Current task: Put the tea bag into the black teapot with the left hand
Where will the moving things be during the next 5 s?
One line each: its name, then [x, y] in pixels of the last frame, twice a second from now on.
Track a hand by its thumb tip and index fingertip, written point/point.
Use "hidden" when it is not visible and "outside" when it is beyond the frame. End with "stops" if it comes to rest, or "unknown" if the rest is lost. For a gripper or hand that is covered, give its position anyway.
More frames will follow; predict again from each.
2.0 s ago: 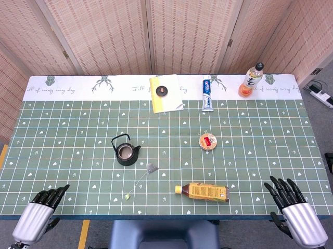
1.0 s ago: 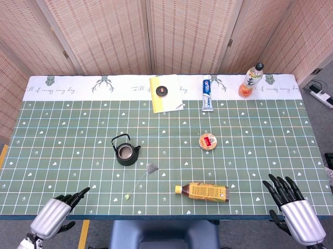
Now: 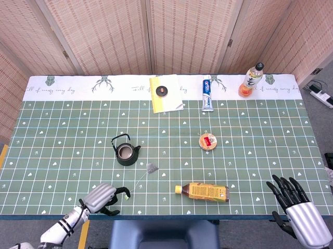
left robot hand: [119, 212]/[129, 196] [127, 203]/[135, 195] [131, 201]/[138, 195] [130, 201]/[136, 196] [126, 200]/[132, 195] [125, 200]/[131, 195] [125, 200]/[130, 195] [125, 199]/[128, 197] [125, 198]/[127, 197] [123, 197]/[125, 195] [122, 192]/[124, 191]

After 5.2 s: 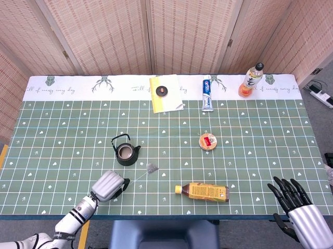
pyramid tea bag: [151, 168] [149, 168] [141, 165] [141, 154] [131, 142] [125, 145] [122, 150] [124, 151] stops
left robot hand: [122, 190]/[124, 189] [123, 174]/[125, 172] [124, 154]/[126, 151] [129, 142]/[131, 140] [121, 132]/[124, 129] [115, 132]/[118, 129] [109, 137]/[111, 134] [111, 152]/[114, 149] [116, 168]/[121, 162] [117, 175]/[126, 154] [112, 172]/[117, 151]
right robot hand: [275, 214]/[268, 184] [275, 215]/[268, 185] [278, 213]/[272, 182] [280, 208]/[275, 177] [282, 203]/[279, 172] [283, 202]/[281, 171] [283, 202]/[280, 171] [281, 204]/[277, 173] [279, 207]/[274, 176] stops

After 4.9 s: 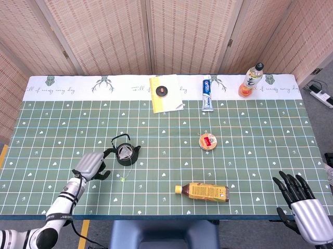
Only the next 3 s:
left robot hand: [110, 172]/[115, 151] [119, 173]/[125, 152] [122, 171]/[128, 152] [122, 171]/[129, 153] [120, 172]/[125, 152] [119, 174]/[119, 149] [69, 198]/[65, 167]
right robot hand: [278, 209]/[273, 178] [279, 210]/[274, 179] [278, 211]/[273, 180] [278, 213]/[273, 182] [279, 213]/[274, 182] [279, 213]/[274, 182] [288, 211]/[287, 180]

